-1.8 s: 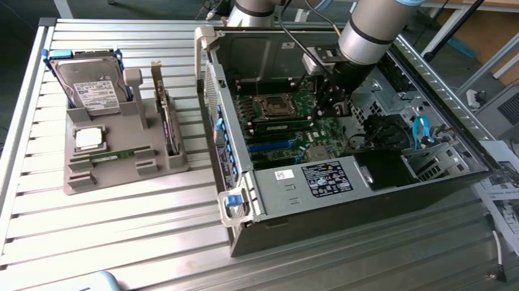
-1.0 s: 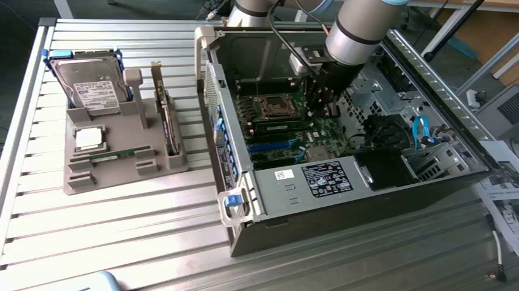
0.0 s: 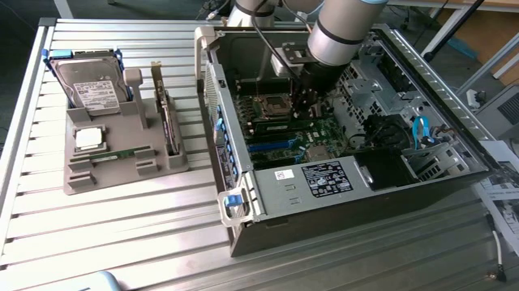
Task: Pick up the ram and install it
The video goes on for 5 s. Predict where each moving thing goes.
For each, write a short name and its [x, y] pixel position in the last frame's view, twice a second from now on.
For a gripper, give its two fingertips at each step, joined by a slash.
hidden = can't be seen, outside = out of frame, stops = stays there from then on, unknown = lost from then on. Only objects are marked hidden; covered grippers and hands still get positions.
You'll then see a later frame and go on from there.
gripper: [287, 158]/[287, 159] [279, 158]/[279, 159] [272, 158]/[272, 158] [270, 158]/[270, 158] stops

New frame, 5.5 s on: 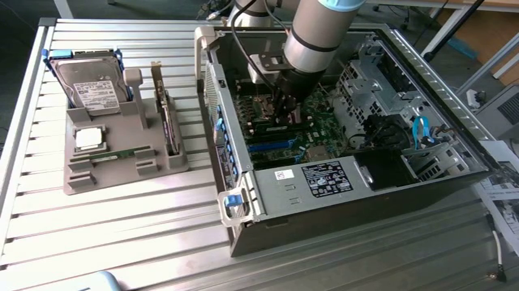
gripper: [269, 162]/[269, 162] [269, 162]/[269, 163] [269, 163]/[269, 163] [269, 163]/[269, 163] [269, 163]/[269, 164] [269, 163]/[269, 163] [270, 162]/[270, 162] [270, 159]/[270, 159] [271, 156]/[271, 156] [272, 151]/[272, 151] [272, 147]/[272, 147]

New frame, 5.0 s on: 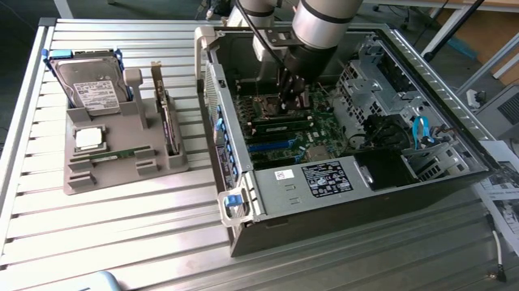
gripper: [272, 147]/[272, 147] [272, 147]/[272, 147] [275, 147]/[275, 147] [283, 147]/[283, 147] [289, 147]/[289, 147] [289, 147]/[289, 147] [289, 147]/[289, 147] [289, 146]/[289, 147] [290, 143]/[290, 143] [292, 138]/[292, 138] [293, 132]/[293, 132]

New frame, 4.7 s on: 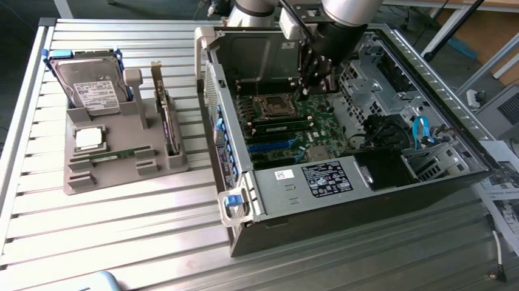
gripper: [292, 136]/[292, 136] [293, 130]/[293, 130] [295, 124]/[295, 125] [296, 119]/[296, 119] stops

